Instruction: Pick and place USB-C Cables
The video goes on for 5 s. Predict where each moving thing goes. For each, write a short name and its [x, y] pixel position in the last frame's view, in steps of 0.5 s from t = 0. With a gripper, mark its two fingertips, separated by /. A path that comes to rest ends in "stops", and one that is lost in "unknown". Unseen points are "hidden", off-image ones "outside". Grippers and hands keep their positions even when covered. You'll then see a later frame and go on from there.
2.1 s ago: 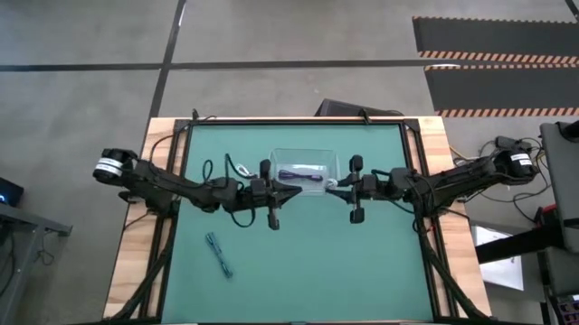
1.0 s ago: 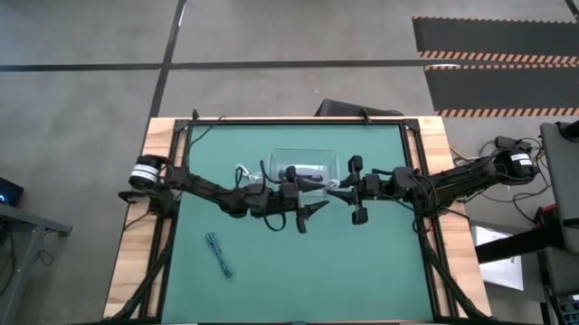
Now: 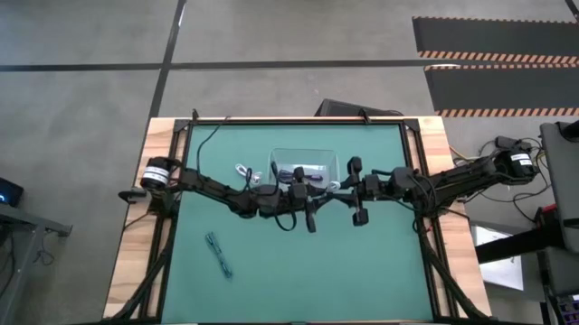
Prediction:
white bundled cable: [330, 190] [323, 184] [316, 179] [309, 171] [309, 163] [309, 162] [306, 163] [304, 164] stops
robot's left gripper: [336, 192]/[337, 195] [336, 194]/[336, 196] [320, 184]/[321, 187] [305, 176]/[306, 178] [305, 169]/[305, 171] [309, 171]/[309, 172] [299, 162]/[299, 164] [296, 165]/[297, 167] [298, 171]/[298, 173] stops
robot's right gripper: [327, 192]/[327, 189] [331, 196]/[329, 184] [342, 195]/[341, 184] [346, 193]/[345, 184] [348, 191]/[347, 184] [354, 189]/[353, 183] stops

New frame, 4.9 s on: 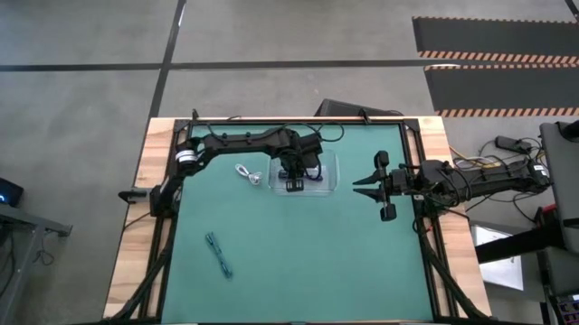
robot's left gripper: [301, 172]/[301, 174] [300, 174]/[300, 176] [301, 174]/[301, 176] [301, 173]/[301, 177] [302, 171]/[302, 177] [306, 187]/[306, 194] [287, 232]/[286, 239] [257, 237]/[258, 244] [222, 239]/[228, 243] [218, 253]/[224, 255] [219, 256]/[225, 257]

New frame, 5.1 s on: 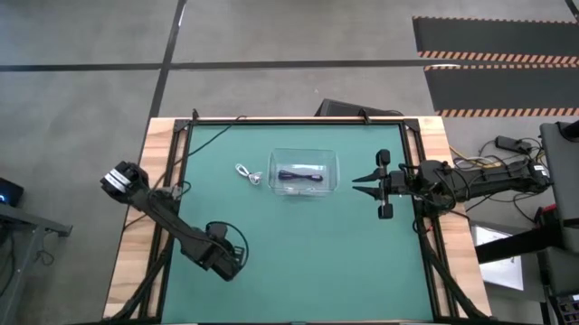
teal bundled cable: hidden hidden [215, 255] [233, 247] [261, 233] [290, 219] [305, 203] [304, 190] stops
robot's left gripper: [218, 255]/[224, 257] [216, 255]/[222, 257] [218, 255]/[219, 256] [229, 251]/[229, 251] [261, 237]/[261, 237] [294, 220]/[294, 220] [305, 201]/[305, 201] [303, 188]/[303, 188] stops
robot's right gripper: [353, 186]/[353, 182] [353, 186]/[352, 183] [353, 186]/[352, 183] [353, 186]/[352, 183] [353, 186]/[352, 183] [340, 194]/[340, 190] [326, 196]/[326, 192] [321, 197]/[321, 194] [311, 195]/[311, 187] [303, 196]/[303, 186] [302, 191]/[302, 188]

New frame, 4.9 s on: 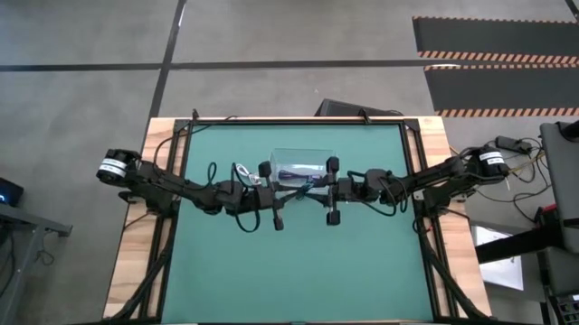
teal bundled cable: [306, 189] [306, 188] [306, 188] [308, 188] [306, 181] [299, 170] [299, 163] [300, 161] [302, 161] [304, 164] [305, 166]
robot's left gripper: [304, 187]/[304, 187] [304, 188]/[304, 188] [304, 186]/[305, 192] [296, 184]/[298, 194] [271, 175]/[273, 185] [257, 168]/[260, 177] [255, 167]/[258, 176] [253, 167]/[256, 176] stops
robot's right gripper: [302, 192]/[302, 188] [302, 190]/[302, 189] [302, 190]/[302, 190] [305, 188]/[305, 188] [308, 184]/[308, 184] [305, 173]/[305, 173] [300, 169]/[300, 169] [300, 165]/[300, 165] [303, 165]/[303, 165] stops

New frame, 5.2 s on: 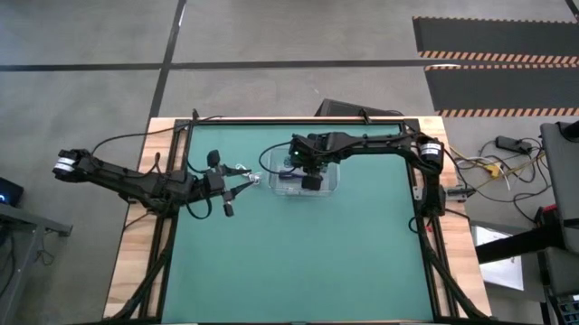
robot's left gripper: [250, 170]/[252, 179] [250, 170]/[252, 179] [250, 170]/[252, 179] [250, 170]/[252, 179] [250, 170]/[252, 179] [250, 170]/[252, 179] [250, 170]/[252, 179] [255, 173]/[257, 182] [257, 173]/[259, 181] [261, 172]/[264, 180] [250, 172]/[252, 180]
robot's right gripper: [305, 166]/[305, 166] [305, 166]/[305, 166] [305, 167]/[305, 166] [305, 168]/[305, 163] [305, 168]/[305, 164] [302, 174]/[302, 171] [301, 183]/[302, 181] [304, 176]/[304, 174] [311, 179]/[312, 176] [324, 183]/[324, 181] [332, 184]/[332, 181]

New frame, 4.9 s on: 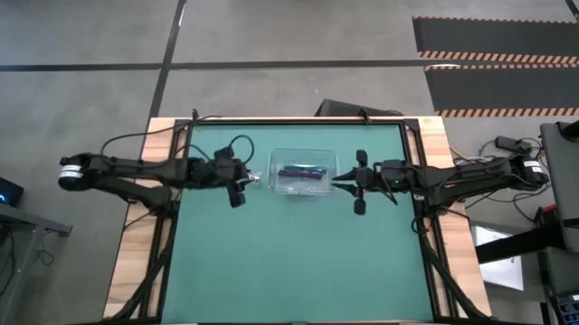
white bundled cable: [248, 174] [248, 174] [248, 174] [248, 174] [248, 174] [252, 172] [253, 162] [263, 164] [266, 159] [256, 129] [262, 133]
robot's left gripper: [253, 171]/[255, 179] [244, 171]/[244, 178] [253, 170]/[252, 177] [255, 170]/[254, 177] [254, 170]/[254, 175] [253, 172]/[253, 172] [253, 160]/[253, 160] [260, 168]/[260, 168] [269, 162]/[269, 162] [263, 145]/[263, 145] [258, 126]/[258, 126]

